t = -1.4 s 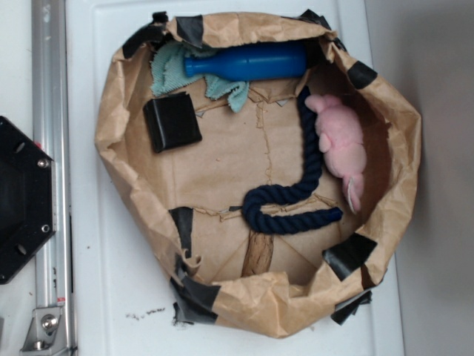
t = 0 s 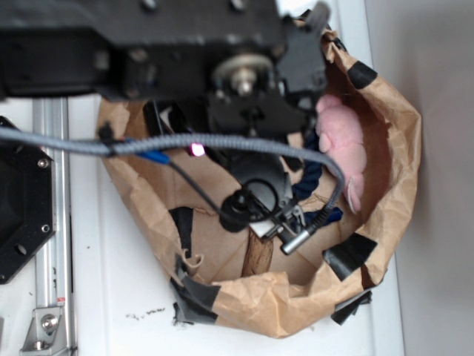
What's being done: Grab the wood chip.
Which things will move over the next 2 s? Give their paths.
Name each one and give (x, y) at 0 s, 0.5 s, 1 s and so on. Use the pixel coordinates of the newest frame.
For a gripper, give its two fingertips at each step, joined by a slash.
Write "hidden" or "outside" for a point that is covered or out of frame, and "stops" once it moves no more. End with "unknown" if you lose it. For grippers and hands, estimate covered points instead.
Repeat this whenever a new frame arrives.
black robot gripper: (290, 147)/(211, 172) (282, 151)/(210, 200) (285, 157)/(216, 217) (305, 183)/(234, 235) (283, 187)/(228, 236)

